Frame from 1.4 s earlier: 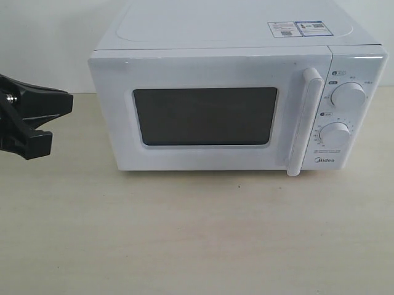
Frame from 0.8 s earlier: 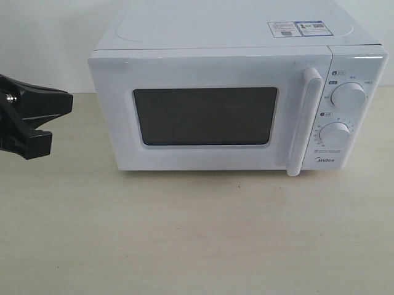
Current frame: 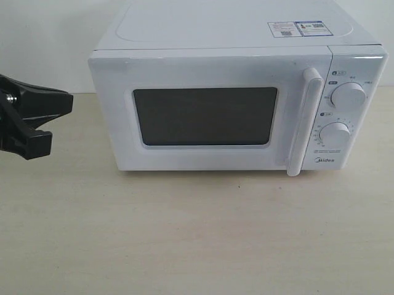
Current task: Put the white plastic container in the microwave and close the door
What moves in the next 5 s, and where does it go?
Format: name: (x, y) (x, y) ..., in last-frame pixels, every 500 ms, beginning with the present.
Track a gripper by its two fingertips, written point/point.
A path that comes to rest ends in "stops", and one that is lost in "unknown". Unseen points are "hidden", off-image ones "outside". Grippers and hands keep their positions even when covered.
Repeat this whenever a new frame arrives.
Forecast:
robot's left gripper: (71, 101)/(73, 103) outside outside outside outside stops

